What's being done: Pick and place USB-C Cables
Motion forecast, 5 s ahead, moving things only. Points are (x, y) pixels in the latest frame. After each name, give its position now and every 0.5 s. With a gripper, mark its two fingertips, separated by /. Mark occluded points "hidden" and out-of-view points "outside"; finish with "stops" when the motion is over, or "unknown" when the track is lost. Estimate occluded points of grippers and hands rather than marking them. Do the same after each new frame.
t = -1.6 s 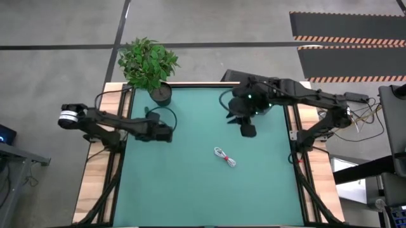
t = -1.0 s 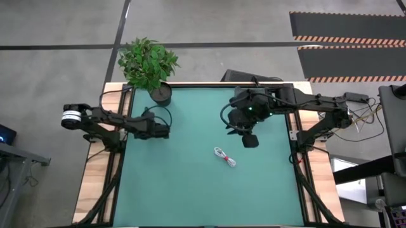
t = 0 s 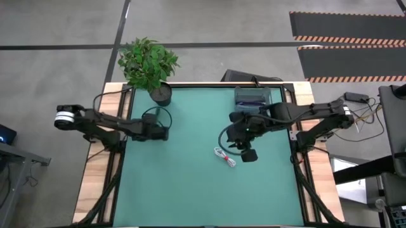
green coiled cable: hidden hidden (194, 145) (198, 151) (199, 148) (199, 144) (199, 141) (201, 141) (203, 142) (204, 142) (206, 140)
robot's left gripper: (154, 126)/(155, 126) (170, 134)/(170, 134) (191, 150)/(191, 150) (196, 154)/(196, 155) (196, 150)/(196, 150) (197, 146)/(197, 147) (197, 143)/(197, 144) (202, 143)/(202, 144) (202, 144)/(202, 144) (201, 141)/(202, 146) (200, 141)/(202, 150)
robot's right gripper: (229, 147)/(228, 143) (219, 149)/(218, 145) (207, 147)/(207, 143) (203, 149)/(203, 145) (206, 147)/(205, 139) (208, 149)/(206, 140) (208, 143)/(207, 134) (202, 144)/(201, 135) (202, 141)/(201, 140) stops

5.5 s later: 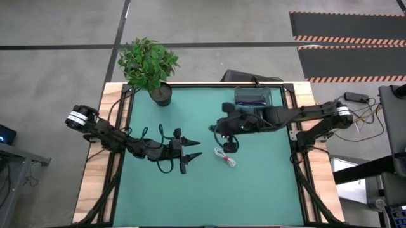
green coiled cable: (214, 129) hidden hidden (252, 97) stops
robot's left gripper: (200, 144)/(202, 152) (200, 142)/(202, 151) (200, 142)/(202, 151) (200, 142)/(202, 151) (200, 141)/(202, 150) (200, 141)/(202, 150) (200, 141)/(202, 150) (200, 141)/(202, 150) (200, 142)/(202, 150) (201, 146)/(202, 154) (201, 155)/(201, 163)
robot's right gripper: (212, 129)/(212, 128) (230, 105)/(230, 104) (247, 98)/(247, 98) (247, 96)/(247, 95) (246, 94)/(246, 93) (246, 96)/(246, 96) (246, 98)/(246, 98) (245, 98)/(245, 97) (245, 98)/(245, 97) (244, 97)/(244, 97) (245, 97)/(245, 94)

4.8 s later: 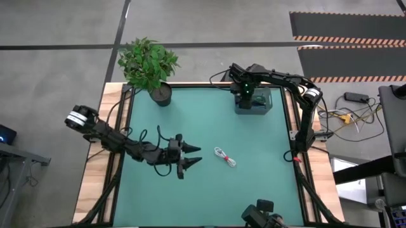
robot's left gripper: (201, 149)/(202, 157) (198, 155)/(199, 163) (201, 154)/(202, 163) (200, 156)/(200, 165) (200, 157)/(200, 167) (200, 157)/(200, 166) (200, 157)/(200, 166) (200, 156)/(200, 165) (200, 155)/(201, 165) stops
robot's right gripper: (244, 98)/(244, 95) (246, 95)/(247, 92) (239, 93)/(239, 91) (241, 109)/(242, 108) (240, 150)/(240, 149) (230, 165)/(230, 165) (224, 170)/(225, 164) (225, 164)/(229, 156) (226, 162)/(230, 155) (224, 159)/(227, 153) (223, 156)/(225, 153)

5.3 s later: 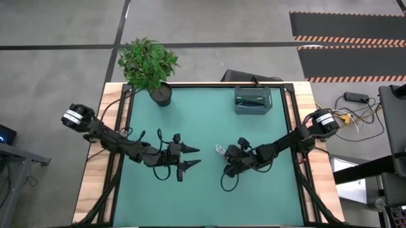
white coiled cable with red tie: (226, 155) (226, 154) (228, 145) (230, 137) hidden (251, 101) (251, 102) stops
robot's left gripper: (199, 151)/(201, 160) (200, 151)/(201, 160) (200, 151)/(201, 160) (200, 150)/(201, 159) (200, 149)/(201, 158) (200, 148)/(201, 157) (200, 148)/(201, 157) (200, 148)/(201, 157) (198, 147)/(199, 156) (179, 140)/(179, 149) (164, 136)/(164, 143)
robot's right gripper: (224, 157)/(224, 156) (223, 158)/(224, 156) (223, 155)/(225, 151) (224, 154)/(224, 153) (234, 116)/(234, 115) (254, 98)/(254, 97) (251, 101)/(251, 100) (249, 98)/(249, 94) (237, 104)/(238, 102) (222, 128)/(221, 126) (233, 130)/(233, 129)

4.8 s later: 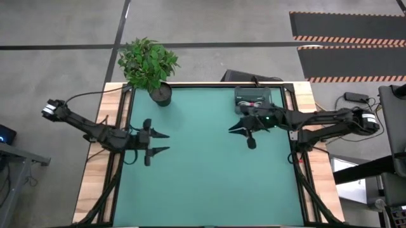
robot's left gripper: (169, 137)/(170, 147) (160, 138)/(160, 139) (157, 136)/(157, 136) (157, 136)/(157, 136) (159, 137)/(159, 137) (160, 138)/(160, 138) (161, 139)/(161, 139) stops
robot's right gripper: (228, 131)/(228, 130) (238, 131)/(238, 130) (245, 128)/(245, 128) (253, 126)/(253, 125) (259, 129)/(259, 128) stops

